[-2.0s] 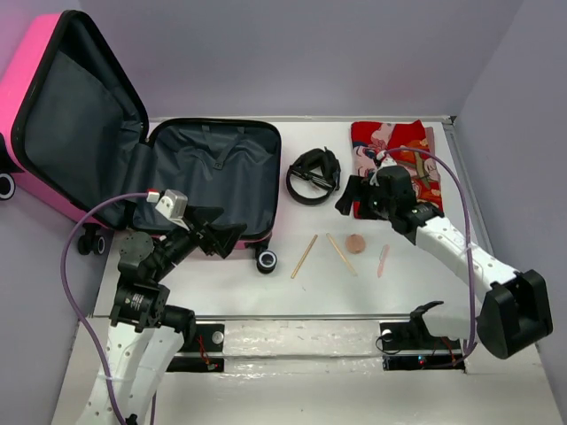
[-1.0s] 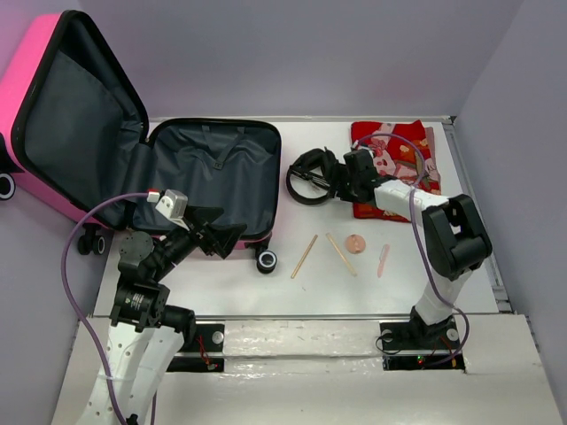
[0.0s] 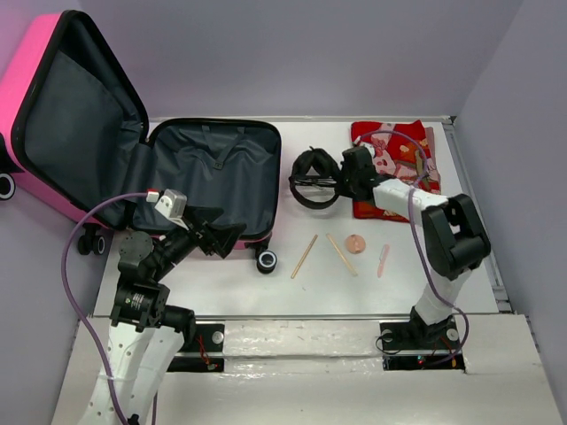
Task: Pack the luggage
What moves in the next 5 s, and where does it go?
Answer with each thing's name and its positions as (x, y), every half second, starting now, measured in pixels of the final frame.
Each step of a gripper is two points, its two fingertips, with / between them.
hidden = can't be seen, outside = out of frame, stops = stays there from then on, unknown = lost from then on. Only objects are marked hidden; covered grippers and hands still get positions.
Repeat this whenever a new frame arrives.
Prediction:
black headphones: (315, 178) (258, 165) (229, 198) (224, 207) stops
thin gold pencil: (304, 257) (304, 257) (304, 257) (304, 257) (304, 257) (306, 251) (290, 219) (239, 214) (229, 225) stops
robot's right gripper: (338, 187)/(339, 187) (294, 162)/(296, 162) (251, 178)/(274, 173) (307, 250)/(325, 247) (299, 252)/(310, 250) (306, 248)/(306, 248) (289, 195)/(289, 195) (274, 189)/(288, 185) (338, 251)/(351, 249) (337, 260)/(345, 258) (333, 250)/(334, 250)

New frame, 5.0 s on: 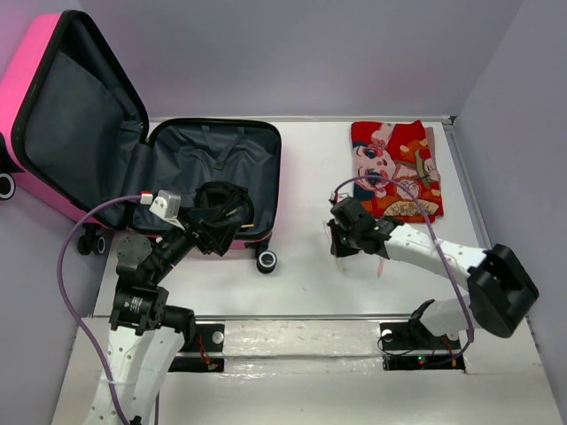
flat beige nail file: (334, 247) (264, 191) (240, 162) (235, 180) (229, 189) stops
round peach powder puff: hidden (355, 243) (355, 243) (352, 236) (343, 219) hidden hidden hidden hidden hidden hidden
slim pink eyebrow razor: (383, 260) (383, 260) (383, 260) (383, 260) (383, 260) (383, 260) (383, 260) (383, 260) (378, 258) (372, 255) (356, 245)
robot's right gripper: (333, 250)/(334, 250) (257, 181)/(278, 177) (339, 223)/(364, 225) (354, 240)/(364, 242) (340, 216)/(340, 216) (262, 173)/(284, 172) (359, 228)/(384, 237) (381, 247)/(395, 254) (375, 249)/(381, 253) (372, 249)/(372, 249) (363, 249)/(364, 250)

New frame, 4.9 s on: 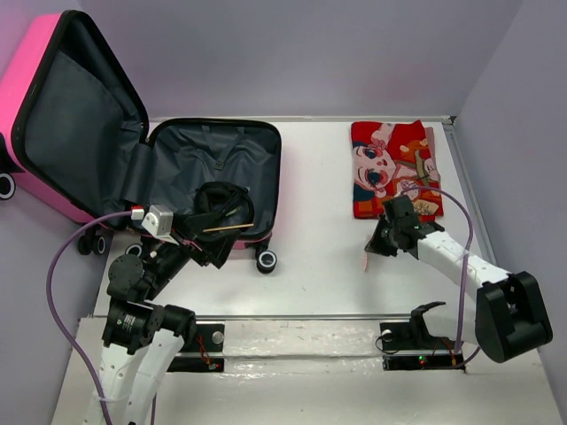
slim pink eyebrow razor: (367, 253) (313, 213) (245, 195) (228, 201) hidden hidden hidden hidden hidden hidden hidden
red cartoon-print cloth: (396, 171) (396, 171) (396, 171) (396, 171) (392, 174) (379, 193) (375, 198) (375, 198) (375, 198) (375, 198) (369, 178)
robot's left gripper: (217, 213)/(239, 228) (217, 213)/(240, 227) (218, 211)/(241, 224) (220, 210)/(243, 221) (227, 206)/(249, 211) (271, 173)/(295, 175) (317, 156)/(346, 155) (313, 172)/(338, 171) (319, 172)/(342, 168) (333, 168)/(334, 168) (350, 136)/(353, 135)
robot's right gripper: (366, 249)/(367, 249) (319, 219)/(320, 219) (253, 182)/(270, 182) (357, 185)/(372, 187) (359, 207)/(360, 207) (338, 244)/(358, 243) (381, 221)/(405, 236) (410, 227)/(427, 251) (406, 215)/(417, 237) (409, 227)/(409, 228) (409, 196)/(410, 197)

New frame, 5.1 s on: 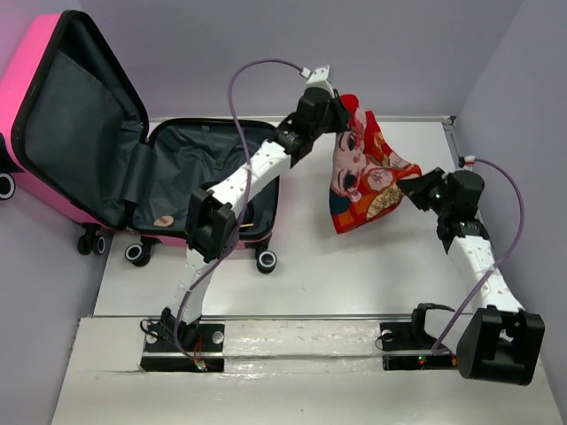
pink suitcase: (135, 149) (135, 149) (135, 149) (135, 150) (136, 150) (136, 149) (165, 152) (197, 157) (210, 168) (212, 174) (214, 174)
thin gold pencil: (229, 228) (229, 228) (229, 227) (231, 227) (231, 227) (231, 227) (244, 222) (250, 221) hidden hidden hidden
round peach powder puff: (164, 221) (164, 221) (164, 221) (165, 221) (166, 221) (166, 221) (177, 223) hidden hidden hidden hidden
red cartoon-print cloth: (367, 171) (244, 135) (206, 183) (207, 185) (204, 184) (203, 183) (213, 183) (218, 183) (218, 183) hidden hidden
robot's left gripper: (346, 115)/(348, 114) (204, 75)/(206, 74) (158, 133)/(180, 117) (161, 115)/(193, 100) (87, 217)/(114, 188) (65, 196)/(71, 190) (111, 187)/(112, 186) (161, 194)/(163, 194) (226, 212)/(260, 223) (199, 159)/(234, 156) (128, 171)/(153, 153)
robot's right gripper: (399, 182)/(400, 183) (287, 154)/(288, 154) (236, 192)/(257, 192) (240, 180)/(264, 176) (277, 197)/(293, 190) (282, 216)/(298, 208) (280, 204)/(299, 201) (284, 189)/(287, 189) (282, 190)/(285, 190) (281, 192)/(292, 193) (295, 184)/(296, 184)

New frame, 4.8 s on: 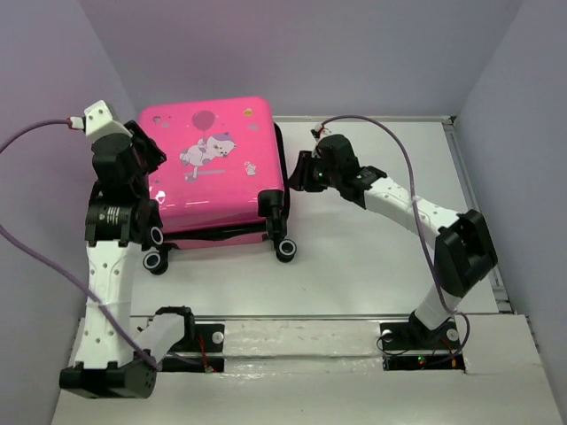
pink suitcase: (214, 174) (214, 174) (214, 174) (231, 175) (266, 174) (274, 176) stops
robot's left gripper: (140, 150)/(157, 140) (116, 174)/(143, 153) (136, 169)/(160, 151) (148, 178)/(173, 164) (221, 205)/(245, 198) (221, 145)/(251, 137) (207, 110)/(207, 110) (201, 107)/(201, 107) (215, 147)/(215, 147) (207, 204)/(207, 204) (200, 211)/(215, 206)
robot's right gripper: (287, 184)/(295, 184) (288, 192)/(306, 190) (281, 191)/(302, 188) (274, 175)/(292, 177) (322, 140)/(341, 146) (359, 155)/(359, 155) (358, 213)/(358, 213) (350, 212)/(350, 212) (346, 205)/(346, 205) (340, 162)/(343, 163) (294, 114)/(318, 117)

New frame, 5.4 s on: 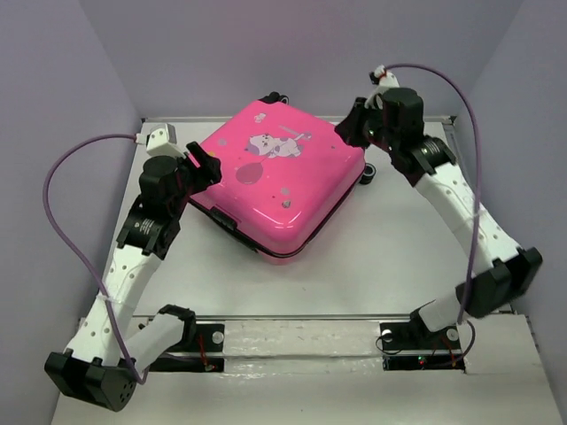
robot's left gripper: (197, 167)/(219, 160) (180, 136)/(200, 124) (181, 156)/(198, 144) (177, 166)/(194, 152) (178, 129)/(203, 116) (275, 248)/(292, 252) (289, 252)/(311, 256) (278, 242)/(303, 244) (279, 237)/(304, 239) (282, 233)/(308, 236) (271, 226)/(300, 229)
robot's right gripper: (335, 130)/(336, 130) (356, 199)/(356, 199) (341, 196)/(341, 196) (340, 178)/(357, 179) (341, 200)/(349, 199) (327, 231)/(331, 229) (319, 232)/(325, 227) (317, 231)/(320, 227) (321, 233)/(321, 233) (310, 254)/(310, 254) (288, 255)/(288, 255)

